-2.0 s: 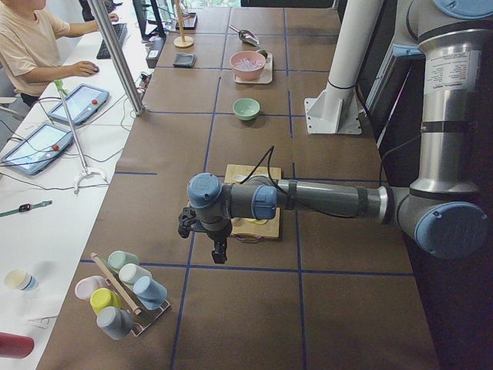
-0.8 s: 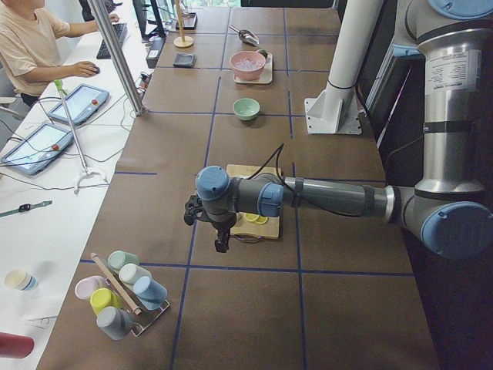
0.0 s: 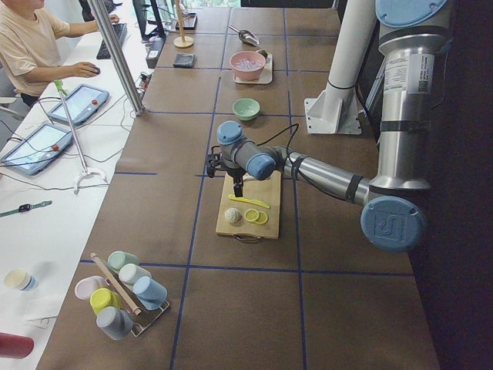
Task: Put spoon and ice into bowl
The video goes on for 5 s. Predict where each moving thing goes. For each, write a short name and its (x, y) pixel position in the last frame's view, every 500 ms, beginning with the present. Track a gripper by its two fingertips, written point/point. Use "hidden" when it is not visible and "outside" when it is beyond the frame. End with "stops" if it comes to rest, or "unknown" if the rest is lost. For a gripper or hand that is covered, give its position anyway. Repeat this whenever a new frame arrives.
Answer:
white spoon: hidden (252, 177) (252, 175) (251, 173) (251, 170) (252, 147) (254, 120) (255, 102) (256, 106) (253, 108) hidden
robot's left gripper: (241, 197)/(241, 178) (249, 183)/(248, 166) (251, 185)/(249, 170) (251, 181)/(250, 174) (250, 176)/(250, 173) (248, 146)/(248, 143) (255, 109)/(255, 107) (255, 104)/(254, 102) (254, 107)/(254, 98) (250, 107)/(249, 93) (248, 126)/(249, 111)
robot's right gripper: (253, 2)/outside (253, 3)/outside (254, 4)/outside (255, 4)/outside (255, 5)/outside (255, 5)/outside (255, 5)/outside (255, 5)/outside (255, 5)/(252, 0) (253, 10)/(251, 5) (244, 29)/(244, 24)

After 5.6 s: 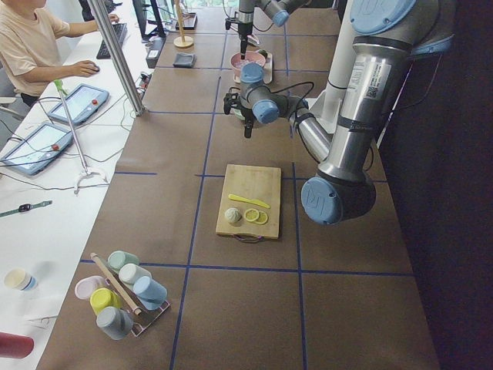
robot's right gripper: (244, 57)/(245, 51) (246, 62)/(248, 54) (249, 68)/(250, 59) (249, 68)/(249, 61) (249, 67)/(249, 62) (248, 65)/(248, 63) (247, 67)/(247, 65) (251, 85)/(252, 83) (248, 98)/(249, 97) (244, 102)/(246, 99) (240, 72)/(245, 68)

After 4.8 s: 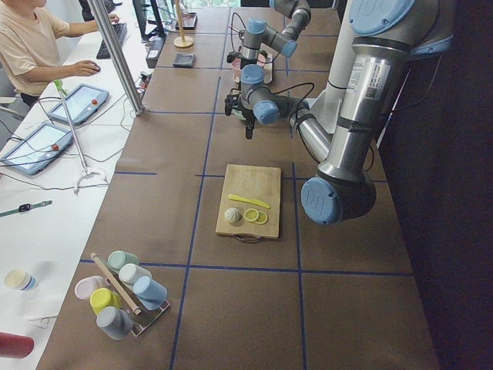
robot's left gripper: (250, 138)/(252, 123) (246, 151)/(250, 136) (233, 180)/(241, 164) (216, 224)/(227, 204) (217, 247)/(226, 222) (220, 242)/(227, 216) (231, 253)/(238, 228) (236, 257)/(243, 231) (243, 258)/(249, 231) stops
robot's right gripper: (242, 94)/(246, 89) (240, 52)/(244, 47) (245, 26)/(245, 20) (252, 12)/(249, 6) (256, 5)/outside stops

